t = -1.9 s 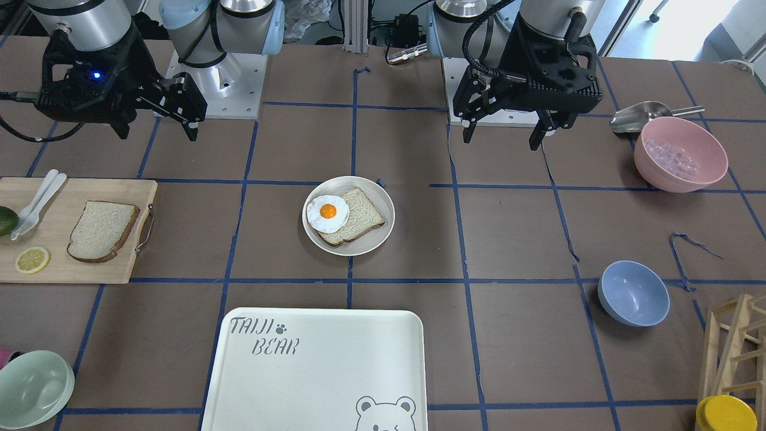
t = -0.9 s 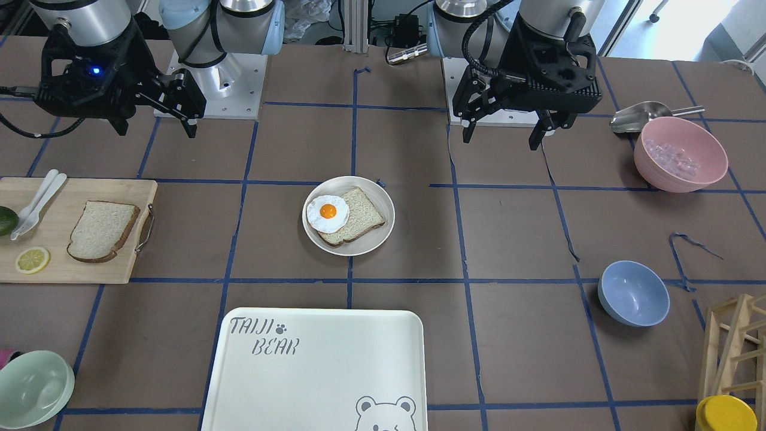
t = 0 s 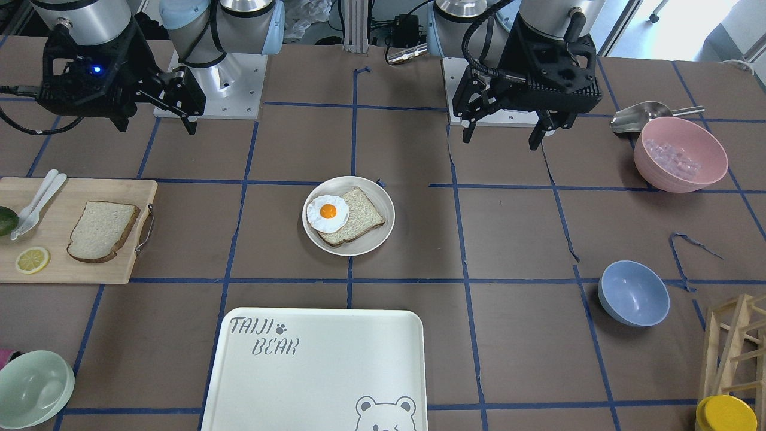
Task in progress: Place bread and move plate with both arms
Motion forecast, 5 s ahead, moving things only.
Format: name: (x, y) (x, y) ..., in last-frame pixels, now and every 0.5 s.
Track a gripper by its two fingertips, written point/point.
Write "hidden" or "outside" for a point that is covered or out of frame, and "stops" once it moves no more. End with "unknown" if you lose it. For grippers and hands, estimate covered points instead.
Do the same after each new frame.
robot's right gripper: (192, 131)/(130, 128) (192, 131)/(129, 128) (192, 131)/(130, 129) (191, 131)/(128, 128) (183, 151)/(122, 147) (140, 193)/(92, 183) (122, 236)/(89, 223) (117, 254)/(88, 241) (119, 259)/(93, 247) stops

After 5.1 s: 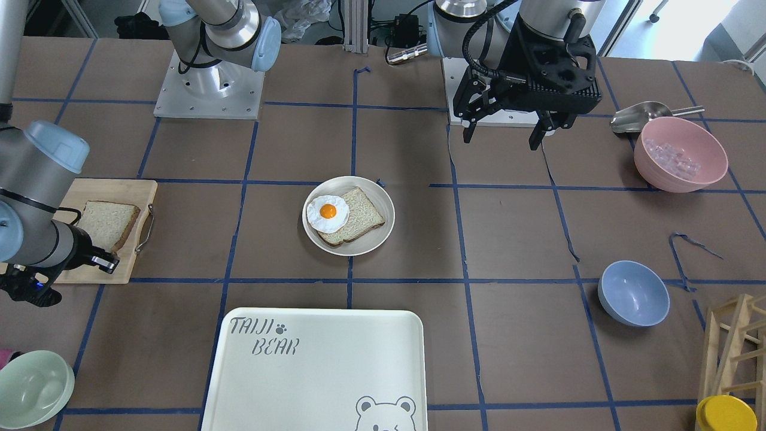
bread slice with dark crust: (103, 230) (104, 224) (105, 219) (113, 214) (170, 207) (227, 199) (277, 194) (300, 192) (324, 190) (340, 192) (339, 201)
robot's right gripper: (114, 260)/(97, 252) (108, 255)/(107, 255) (107, 243)/(107, 243) (106, 222)/(105, 221) (109, 206)/(108, 206) (220, 200)/(219, 200) (317, 195)/(317, 194) (343, 183)/(343, 182) (337, 177)/(337, 177) (328, 196)/(328, 196) (329, 208)/(329, 207)

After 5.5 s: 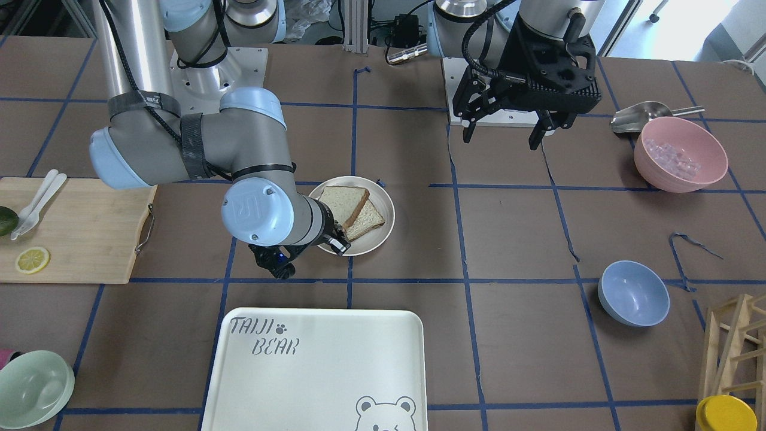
bread slice with dark crust: (339, 210) (339, 214) (339, 214) (339, 214) (339, 214) (339, 214) (339, 214) (339, 214) (338, 215) (335, 220) (333, 230)
round white plate: (348, 215) (348, 215) (348, 215) (348, 215) (348, 215) (348, 215) (348, 215) (348, 215) (348, 216) (346, 221) (344, 231)
pale bread slice: (351, 217) (351, 217) (351, 217) (351, 217) (351, 217) (351, 217) (351, 217) (351, 217) (350, 218) (349, 222) (347, 232)
robot's left gripper: (528, 144)/(468, 138) (529, 144)/(468, 138) (527, 144)/(467, 138) (513, 151)/(456, 149) (461, 168)/(411, 173) (427, 194)/(386, 199) (415, 193)/(377, 199) (406, 199)/(375, 204) (394, 204)/(385, 206) (390, 208)/(389, 208) (387, 215)/(385, 216)
robot's right gripper: (336, 225)/(335, 224) (348, 242)/(324, 218) (305, 244)/(265, 220) (238, 203)/(184, 196) (211, 168)/(149, 169) (208, 160)/(144, 161) (217, 152)/(153, 155) (216, 153)/(153, 156) stops

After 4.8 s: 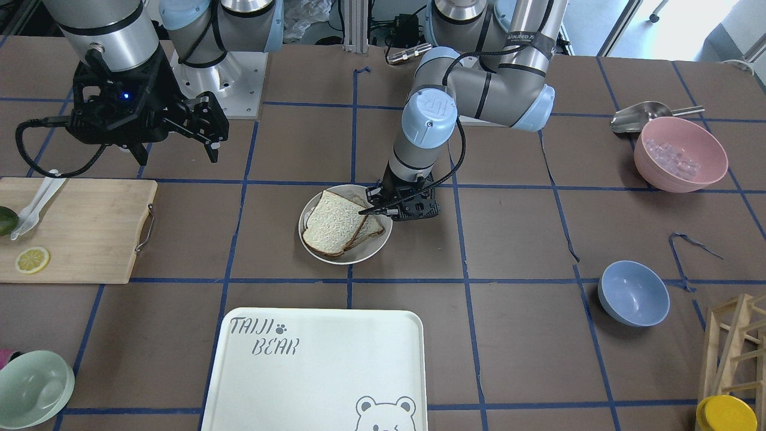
bread slice with dark crust: (334, 223) (331, 240) (329, 257) (326, 279) (319, 344) (318, 364) (318, 381) (319, 389) stops
round white plate: (345, 224) (343, 240) (341, 255) (338, 276) (332, 342) (331, 360) (330, 375) stops
pale bread slice: (348, 225) (346, 240) (344, 256) (342, 276) (335, 339) (334, 357) (333, 373) stops
fried egg: hidden hidden hidden (311, 275) (303, 338) (303, 357) (303, 374) (303, 381) stops
robot's left gripper: (389, 213)/(388, 213) (386, 219)/(384, 219) (387, 226)/(386, 226) (387, 256)/(386, 256) (385, 315)/(384, 315) (382, 359)/(381, 359) (381, 363)/(380, 363) (385, 360)/(378, 363) (403, 340)/(367, 352) (412, 272)/(367, 284) (428, 179)/(381, 186)

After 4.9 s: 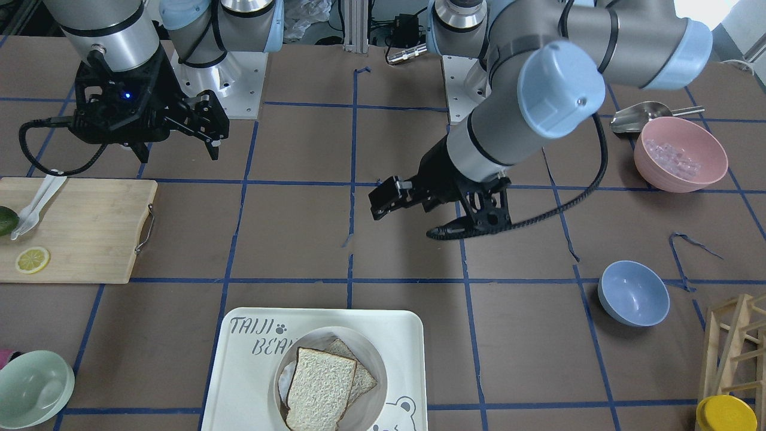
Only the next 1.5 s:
robot's left gripper: (424, 195)/(377, 203) (455, 130)/(407, 136) (510, 145)/(452, 145) (522, 157)/(461, 156)

